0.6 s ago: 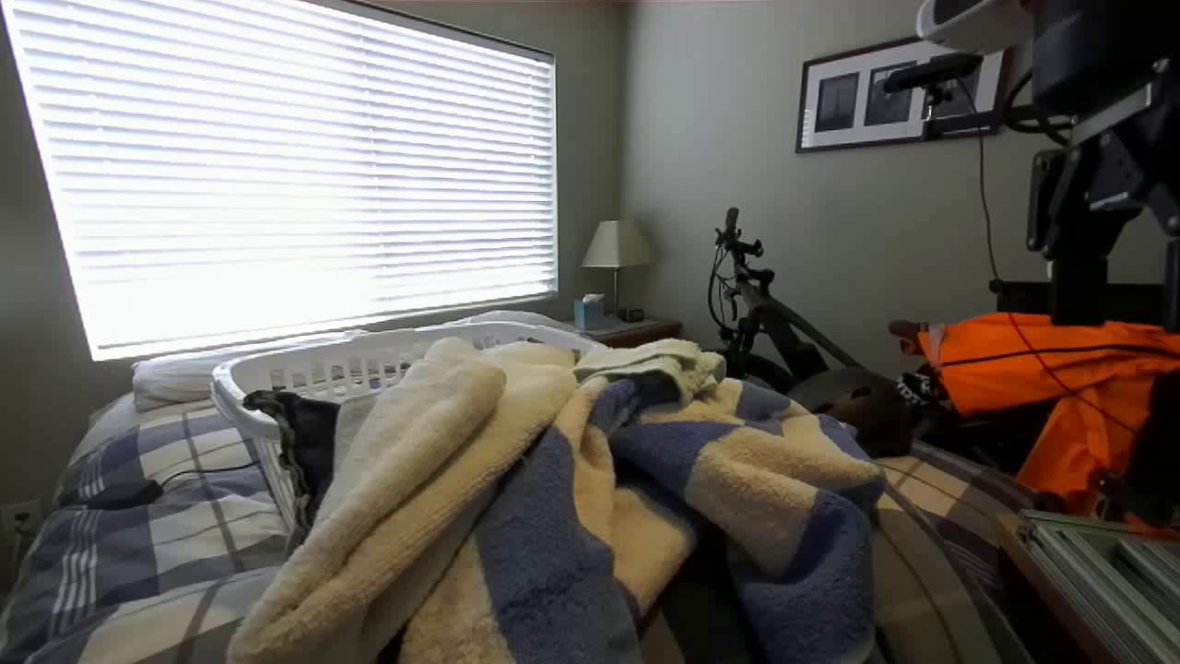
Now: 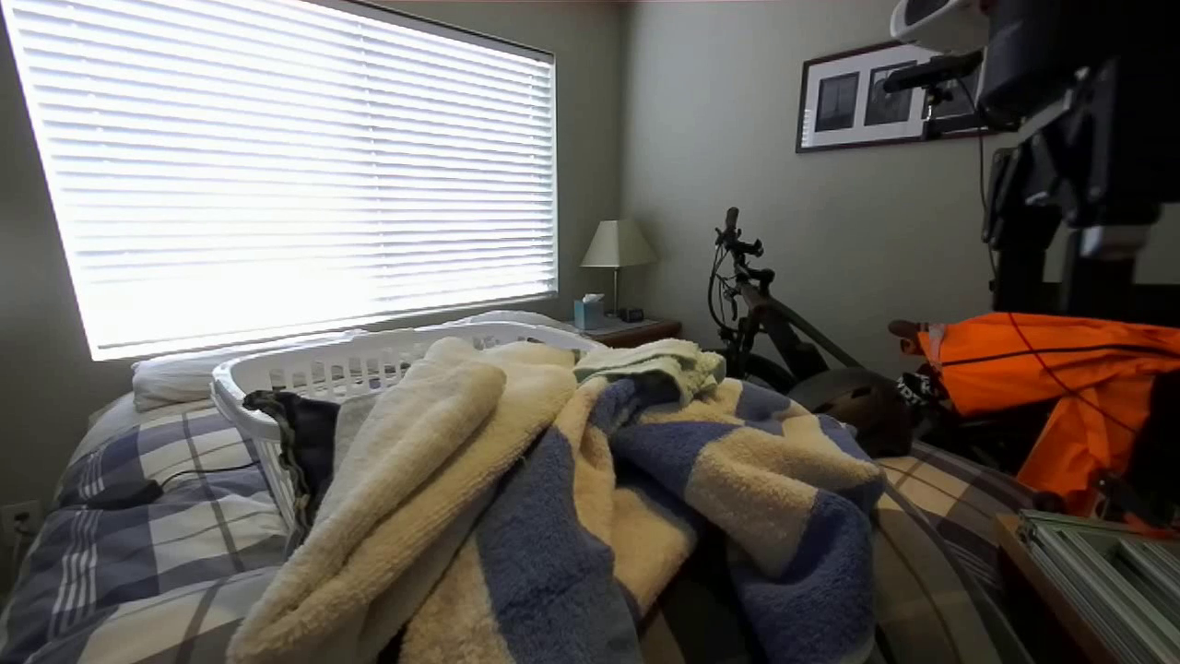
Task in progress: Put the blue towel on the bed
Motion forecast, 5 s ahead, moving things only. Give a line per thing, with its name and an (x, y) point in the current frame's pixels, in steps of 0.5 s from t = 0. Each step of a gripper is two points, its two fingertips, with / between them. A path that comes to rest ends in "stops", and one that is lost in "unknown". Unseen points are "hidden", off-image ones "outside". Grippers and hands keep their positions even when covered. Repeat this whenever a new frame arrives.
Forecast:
small light blue towel: (655, 367) (655, 367) (655, 367) (655, 367) (655, 367) (655, 367) (655, 365) (653, 357) (664, 333) (731, 290) (791, 270)
gripper: (1016, 312)/(1086, 317) (866, 273)/(875, 287) (763, 277)/(769, 318) (701, 319)/(705, 366) (686, 345)/(688, 377) (686, 340)/(686, 372) (684, 335)/(682, 362) (675, 342)/(674, 347) (671, 273)/(670, 274) (753, 175)/(751, 176) (827, 164)/(824, 163)

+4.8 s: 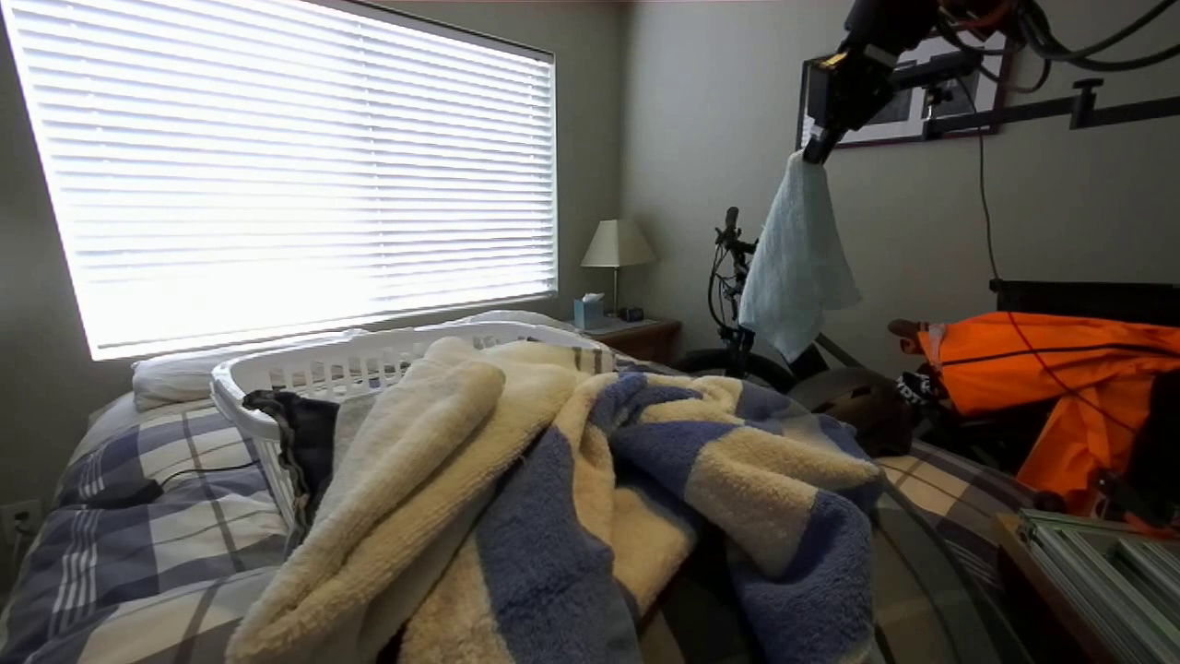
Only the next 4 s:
small light blue towel: (795, 264) (785, 280) (775, 296) (753, 330) (759, 357) (723, 382) hidden hidden hidden
gripper: (812, 163)/(809, 162) (826, 164)/(823, 164) (803, 189)/(800, 189) (766, 250)/(763, 250) (767, 285)/(764, 285) (739, 297)/(729, 296) (717, 303)/(681, 295) (774, 289)/(722, 295) (790, 276)/(744, 283)

